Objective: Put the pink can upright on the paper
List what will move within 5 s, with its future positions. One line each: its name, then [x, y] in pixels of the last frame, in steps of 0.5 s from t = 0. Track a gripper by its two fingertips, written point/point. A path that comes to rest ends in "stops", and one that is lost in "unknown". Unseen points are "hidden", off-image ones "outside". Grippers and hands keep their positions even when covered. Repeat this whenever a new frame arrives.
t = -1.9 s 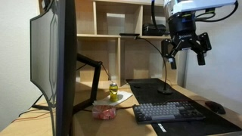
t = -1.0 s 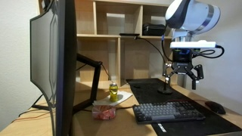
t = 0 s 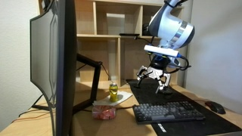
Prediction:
gripper: [156, 94]/[139, 86] [132, 105]/[123, 95] [129, 108]/[123, 98] [117, 108]/[117, 100] [114, 108]/[115, 101] [115, 109]/[115, 102] [117, 112]/[116, 106] [119, 111]/[118, 104] [120, 111]/[119, 103] [123, 102]/[121, 94] [115, 110]/[115, 102]

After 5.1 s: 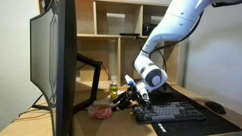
pink can: [100, 112] [98, 112] [96, 112] [96, 111] [101, 107] [112, 100] [123, 91] [129, 86] [127, 78] [129, 75] [128, 75]
gripper: [114, 111]/[114, 103] [109, 115]/[108, 109] [102, 117]/[103, 109] [98, 119]/[100, 111] [102, 118]/[102, 109] [117, 111]/[116, 105] [131, 91]/[129, 85] [136, 90]/[134, 84] [132, 77]/[131, 71] [139, 75]/[137, 70] [133, 74]/[132, 69]

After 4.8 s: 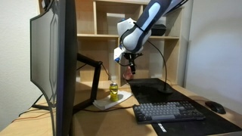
pink can: [128, 73] [129, 77] [128, 81] [127, 84] [127, 86] [127, 88] [127, 89] [125, 90] stops
gripper: [134, 73]/[132, 68] [135, 77]/[134, 72] [131, 81]/[131, 77] [130, 85]/[131, 81] [127, 85]/[130, 82] [127, 88]/[130, 85] [128, 89]/[132, 86] [125, 91]/[130, 88] [125, 90]/[129, 87] [125, 90]/[129, 87] [119, 86]/[125, 81]

